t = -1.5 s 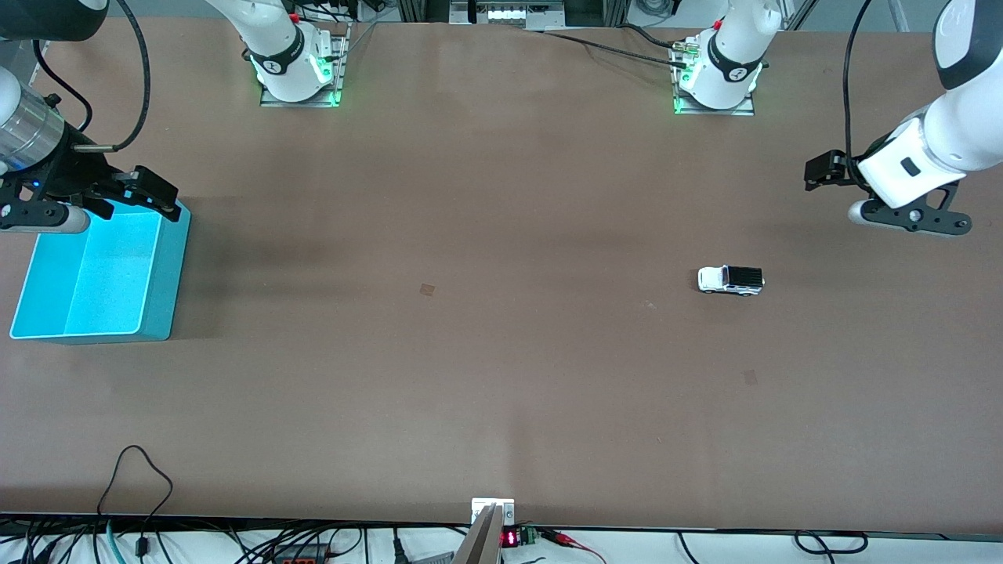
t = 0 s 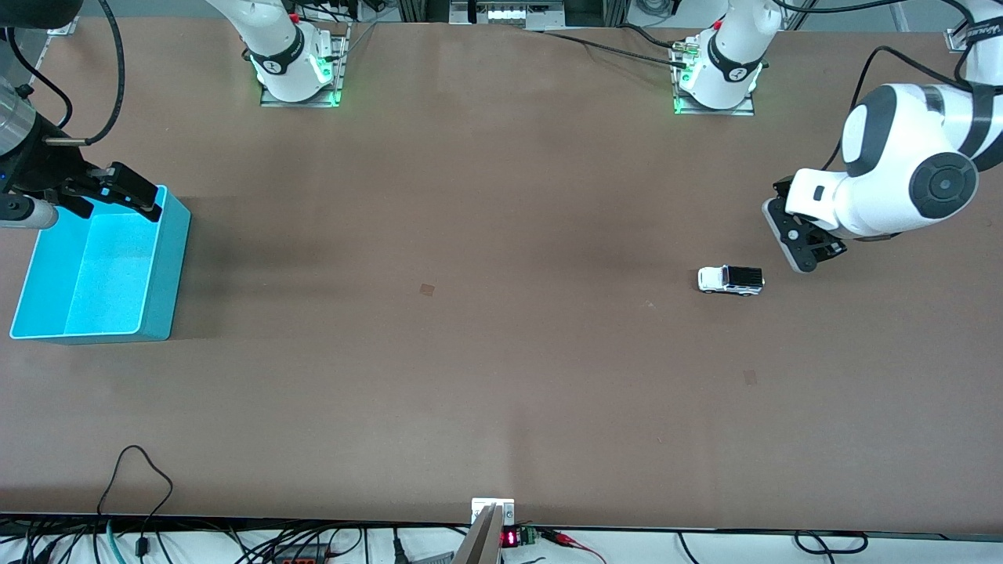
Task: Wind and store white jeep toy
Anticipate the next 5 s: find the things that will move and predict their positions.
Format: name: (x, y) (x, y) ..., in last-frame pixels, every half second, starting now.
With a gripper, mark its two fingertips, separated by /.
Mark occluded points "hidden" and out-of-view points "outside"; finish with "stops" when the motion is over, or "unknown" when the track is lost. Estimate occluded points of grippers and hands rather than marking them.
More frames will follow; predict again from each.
white toy jeep: (730, 280) (730, 280) (730, 280) (730, 280) (730, 280) (730, 280) (730, 280) (731, 280) (732, 280) (762, 280) (794, 277)
robot's left gripper: (776, 202)/(799, 243) (769, 212)/(786, 254) (768, 217)/(780, 260) (763, 221)/(773, 264) (750, 245)/(756, 285) (742, 256)/(745, 294) (731, 266)/(733, 291) (730, 269)/(732, 289) (732, 269)/(734, 289) (761, 268)/(765, 288) (791, 266)/(795, 286)

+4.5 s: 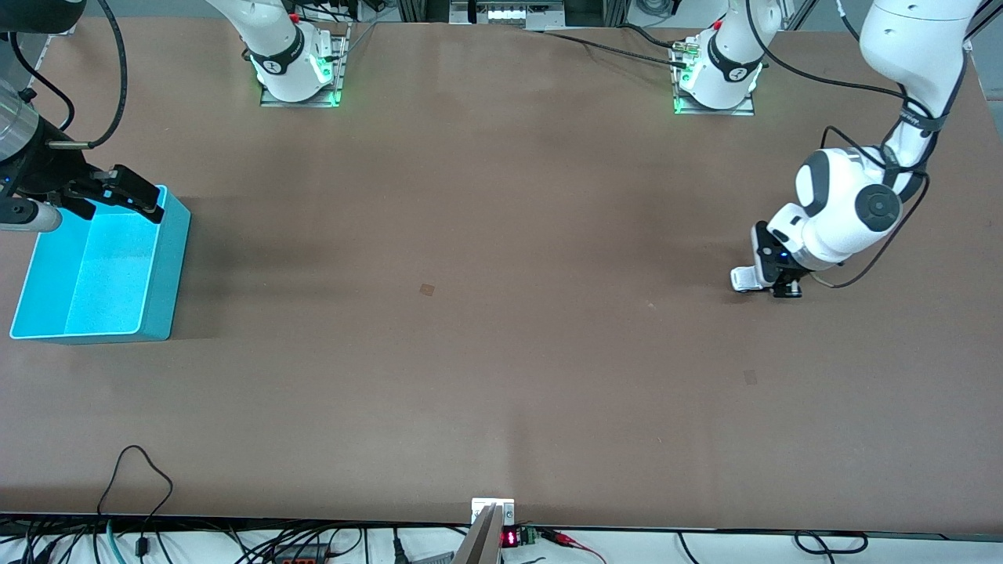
white toy jeep: (763, 280) (795, 277) (814, 276) (826, 274) (833, 274) (837, 274) (842, 274) (837, 273) (798, 273) (718, 275) (597, 278)
robot's left gripper: (762, 268)/(766, 288) (792, 266)/(796, 286) (815, 264)/(819, 284) (826, 264)/(830, 284) (832, 264)/(836, 284) (836, 264)/(840, 284) (840, 264)/(845, 284) (838, 253)/(843, 290) (860, 246)/(865, 288) (871, 244)/(883, 288) (860, 232)/(887, 274)

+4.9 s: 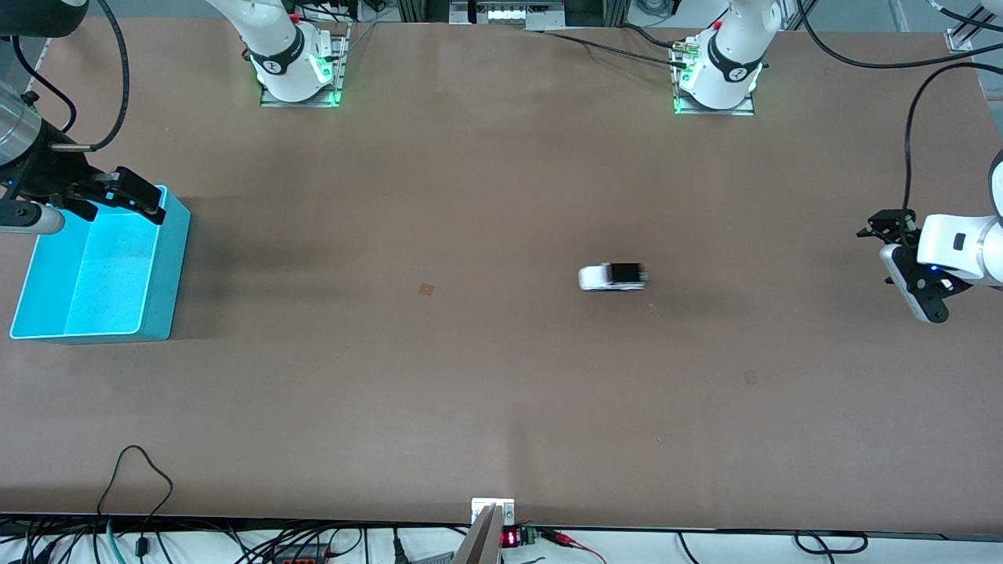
white toy jeep: (613, 277) (474, 280) (332, 282) (206, 284) stops
robot's left gripper: (862, 234)/(887, 276) (833, 225)/(878, 253) (820, 231)/(880, 241) (856, 238)/(919, 241) (850, 232)/(912, 233) (840, 225)/(902, 226) (839, 225)/(900, 226) (837, 224)/(898, 226) stops
robot's right gripper: (97, 215)/(158, 219) (97, 215)/(158, 219) (97, 215)/(159, 219) (97, 215)/(159, 219) (97, 215)/(159, 219) (98, 213)/(160, 216) (111, 213)/(172, 213) (141, 220)/(198, 207) (164, 242)/(207, 211) (189, 275)/(209, 232) (189, 289)/(205, 249)

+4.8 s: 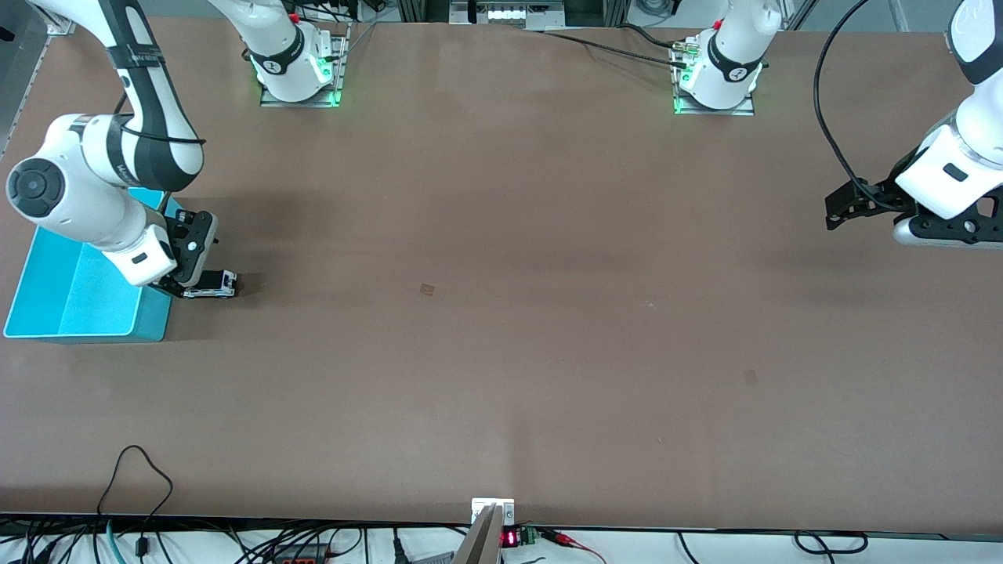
white toy jeep: (205, 284) (205, 284) (205, 284) (205, 285) (205, 287) (203, 306) (165, 291) (120, 271) (97, 251) (105, 240) (115, 244)
robot's right gripper: (195, 286)/(210, 244) (182, 291)/(197, 252) (189, 298)/(204, 261) (198, 303)/(211, 268) (208, 298)/(215, 278) (204, 318)/(211, 297) (172, 320)/(190, 299) (113, 291)/(137, 279) (74, 256)/(100, 255) (89, 247)/(114, 248) (102, 251)/(125, 253)

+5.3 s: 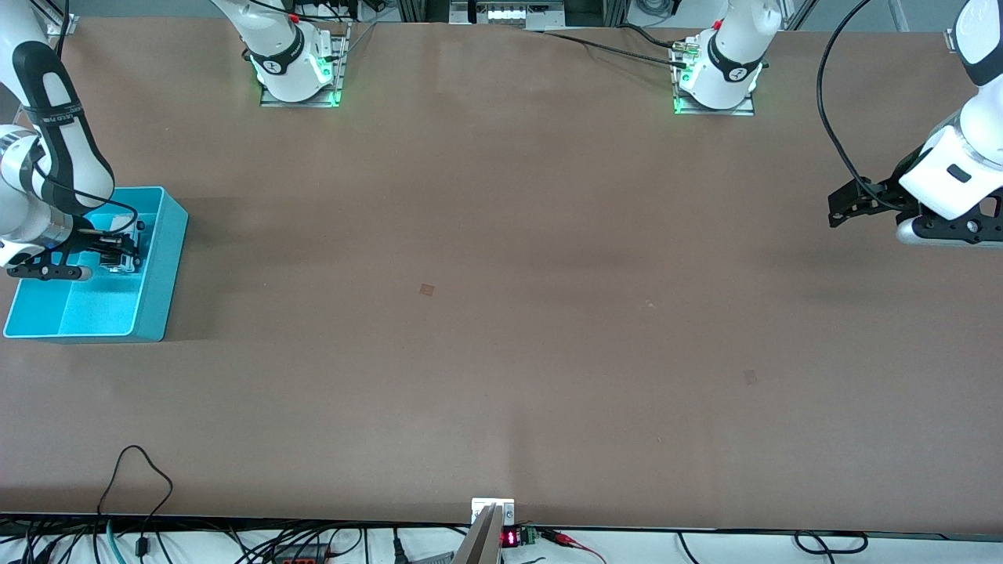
robot's right gripper: (108, 250)/(131, 251) (103, 249)/(136, 251) (70, 244)/(116, 245) (45, 244)/(97, 240) (46, 233)/(102, 220) (71, 221)/(131, 209) (82, 206)/(143, 199) (75, 194)/(139, 189) (63, 189)/(128, 185) (60, 187)/(125, 181) (50, 177)/(116, 173)

